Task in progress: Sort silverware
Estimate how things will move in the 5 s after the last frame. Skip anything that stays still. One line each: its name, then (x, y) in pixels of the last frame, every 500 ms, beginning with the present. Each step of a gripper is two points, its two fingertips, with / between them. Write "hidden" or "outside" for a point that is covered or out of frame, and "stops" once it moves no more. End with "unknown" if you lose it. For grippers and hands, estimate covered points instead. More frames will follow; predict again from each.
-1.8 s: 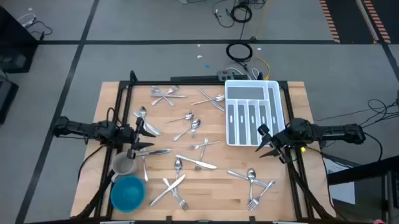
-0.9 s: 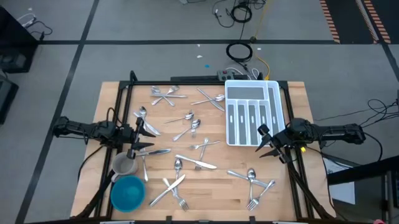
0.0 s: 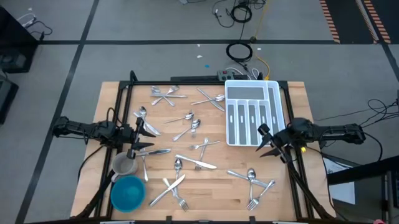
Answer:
robot's left gripper: (157, 138)/(155, 145) (156, 136)/(154, 143) (123, 116)/(118, 123) (106, 91)/(101, 96) (119, 92)/(115, 96) (138, 80)/(142, 86) (174, 91)/(178, 97) (177, 103)/(181, 108) (180, 110)/(181, 116) (182, 113)/(182, 119) (182, 115)/(182, 121)
robot's right gripper: (260, 156)/(256, 151) (261, 117)/(258, 115) (275, 104)/(272, 102) (283, 99)/(280, 96) (279, 104)/(277, 100) (278, 90)/(279, 85) (261, 102)/(265, 95) (259, 106)/(263, 99) (259, 106)/(263, 99) (257, 107)/(261, 99) (256, 108)/(260, 100)

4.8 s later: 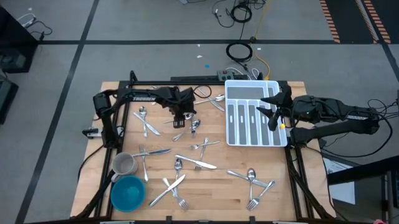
small silver spoon: (181, 118) (181, 117) (181, 117) (186, 110) (200, 103) (215, 107) (234, 112) (239, 113) (241, 114) (242, 116) (241, 118)
robot's left gripper: (183, 113)/(183, 118) (181, 118)/(181, 123) (181, 120)/(181, 120) (184, 112)/(185, 113) (215, 95)/(215, 95) (224, 96)/(224, 96) (235, 104)/(235, 104) (234, 114)/(234, 114) (242, 106)/(242, 106) (242, 111)/(243, 111) (241, 113)/(242, 113)

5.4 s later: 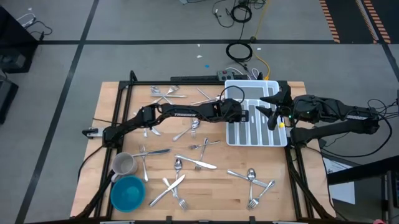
robot's left gripper: (242, 116)/(242, 116) (242, 116)/(244, 116) (247, 115)/(249, 116) (218, 93)/(221, 96) (152, 81)/(155, 84) (140, 96)/(142, 99) (137, 106)/(139, 109) (140, 105)/(142, 108) (143, 98)/(145, 101) stops
robot's right gripper: (255, 107)/(259, 99) (255, 107)/(259, 99) (254, 109)/(258, 102) (247, 107)/(251, 98) (221, 93)/(225, 85) (210, 89)/(212, 81) (225, 139)/(225, 134) (246, 169)/(248, 163) (258, 182)/(259, 175) (256, 195)/(253, 187) (261, 197)/(258, 189)

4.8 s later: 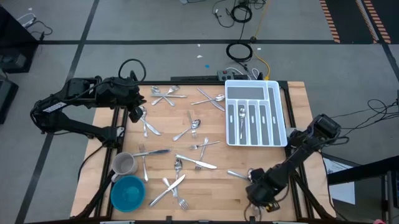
large silver fork: (260, 196) (260, 196) (260, 196) (261, 196) (261, 195) (259, 190) (258, 185) (256, 173) (252, 149) (252, 123) (259, 113)
robot's right gripper: (263, 201)/(260, 192) (266, 204)/(263, 195) (265, 204)/(261, 196) (265, 206)/(261, 198) (263, 202)/(262, 200) (261, 200)/(261, 200) (255, 197)/(255, 197) (250, 174)/(250, 174) (247, 143)/(247, 143) (246, 116)/(246, 116) (255, 106)/(255, 106)

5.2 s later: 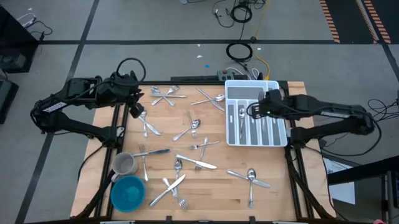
large silver fork: (262, 111) (258, 117) (255, 122) stops
robot's right gripper: (261, 107)/(261, 107) (253, 113)/(253, 113) (253, 119)/(253, 119) (253, 120)/(255, 120) (250, 119)/(255, 118) (240, 105)/(245, 102) (209, 115)/(211, 110) (200, 134)/(200, 129) (199, 145)/(198, 140) (198, 148)/(197, 143) (200, 145)/(200, 144)

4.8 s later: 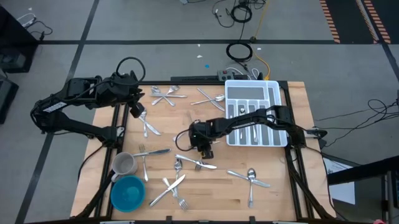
small silver fork: (203, 145) (203, 145) (198, 141) (201, 123) (221, 98) (249, 87) (262, 88) (276, 90) (268, 101) (259, 112) (254, 120)
robot's right gripper: (199, 148)/(199, 143) (200, 145)/(200, 144) (193, 141)/(193, 141) (199, 120)/(199, 120) (219, 96)/(219, 96) (244, 81)/(244, 81) (270, 68)/(270, 68) (277, 84)/(277, 84) (262, 102)/(262, 102) (255, 112)/(255, 112) (254, 117)/(254, 117)

